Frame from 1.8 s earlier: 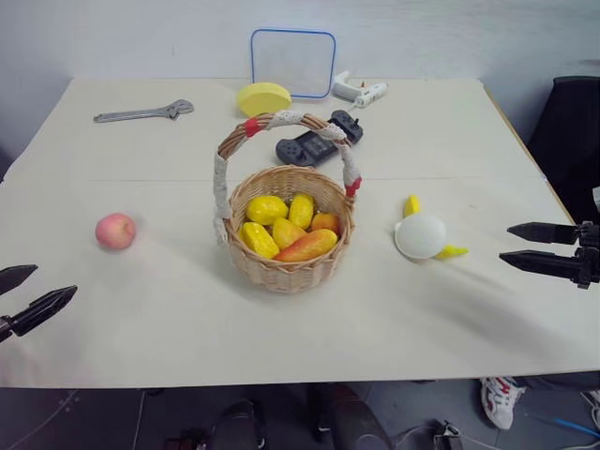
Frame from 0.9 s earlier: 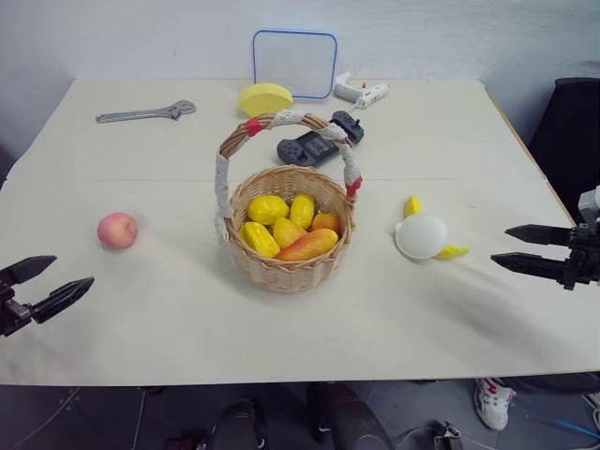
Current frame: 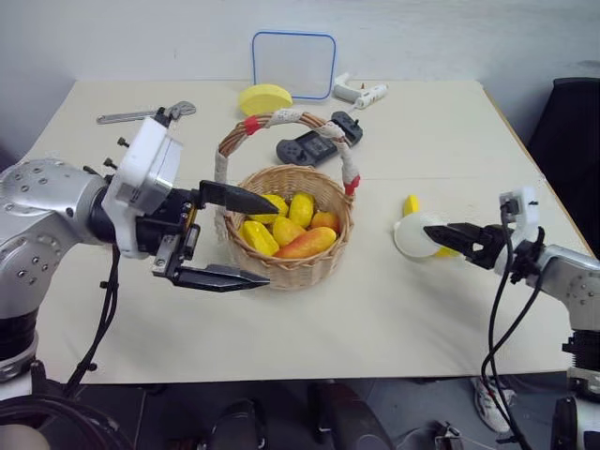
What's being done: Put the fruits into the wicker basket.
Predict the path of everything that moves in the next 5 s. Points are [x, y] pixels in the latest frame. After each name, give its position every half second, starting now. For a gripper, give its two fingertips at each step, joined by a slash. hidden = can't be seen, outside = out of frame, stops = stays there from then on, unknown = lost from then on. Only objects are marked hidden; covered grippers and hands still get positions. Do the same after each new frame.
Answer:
white round lid: [421, 235] [422, 226] [467, 253] [513, 281] [536, 298] [547, 306] [549, 307] [547, 306] [547, 306] [550, 308] [553, 310]
pink apple: hidden [121, 229] [119, 230] [118, 231] [123, 228] [126, 224] [126, 220] [120, 228] [231, 221] [252, 212] [274, 203]
yellow banana: [432, 233] [432, 233] [433, 230] [435, 227] [441, 229] [451, 232] [454, 231] [453, 231] [453, 231] [456, 232] [459, 233]
wicker basket: [290, 220] [290, 220] [288, 220] [287, 219] [292, 219] [299, 218] [301, 217] [301, 217] [301, 217] [303, 217] [306, 217]
left gripper: [280, 210]/[271, 280] [277, 194]/[277, 256] [282, 187]/[282, 247] [286, 180]/[287, 239] [191, 180]/[214, 220] [120, 197]/[157, 214] [117, 212]/[149, 222] [110, 225]/[141, 236] [231, 212]/[250, 244] [257, 205]/[270, 246] [283, 198]/[290, 248]
right gripper: [439, 227]/[423, 228] [436, 221]/[424, 222] [474, 248]/[455, 259] [513, 274]/[486, 296] [476, 233]/[460, 271] [415, 170]/[412, 231] [400, 148]/[395, 219] [412, 148]/[403, 214] [446, 196]/[440, 258] [473, 219]/[456, 265] [500, 241]/[472, 272]

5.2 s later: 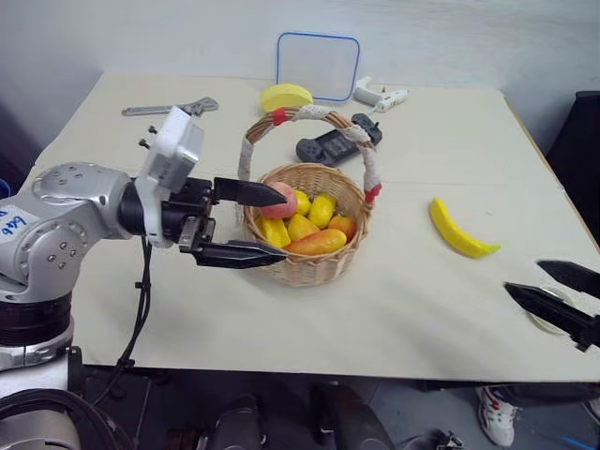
white round lid: [553, 310] [542, 300] [541, 300] [537, 297] [534, 294] hidden [544, 296] [531, 290] [533, 289] hidden hidden
pink apple: [277, 202] [268, 203] [264, 203] [263, 203] [260, 203] [259, 201] [262, 201] [256, 200] [262, 195] [298, 171] [386, 175]
yellow banana: [459, 233] [448, 229] [445, 230] [434, 237] [409, 260] [285, 196] [268, 202] [257, 208] [265, 197] [295, 154] [385, 165]
wicker basket: [307, 217] [296, 218] [292, 218] [290, 218] [285, 217] [284, 215] [288, 212] [283, 210] [292, 201] [335, 180] [419, 190]
left gripper: [288, 200]/[288, 255] [300, 184]/[302, 240] [303, 173]/[309, 228] [292, 168]/[299, 226] [269, 169]/[274, 227] [256, 170]/[260, 228] [252, 171]/[260, 229] [261, 159]/[266, 219] [266, 161]/[271, 219] [269, 161]/[273, 219] [271, 159]/[275, 215]
right gripper: [536, 262]/[503, 285] [505, 232]/[474, 254] [459, 222]/[434, 240] [440, 238]/[423, 252] [423, 264]/[411, 285] [297, 199]/[281, 219] [286, 178]/[272, 204] [362, 182]/[344, 201] [355, 158]/[340, 167] [410, 151]/[395, 158] [495, 177]/[477, 185]

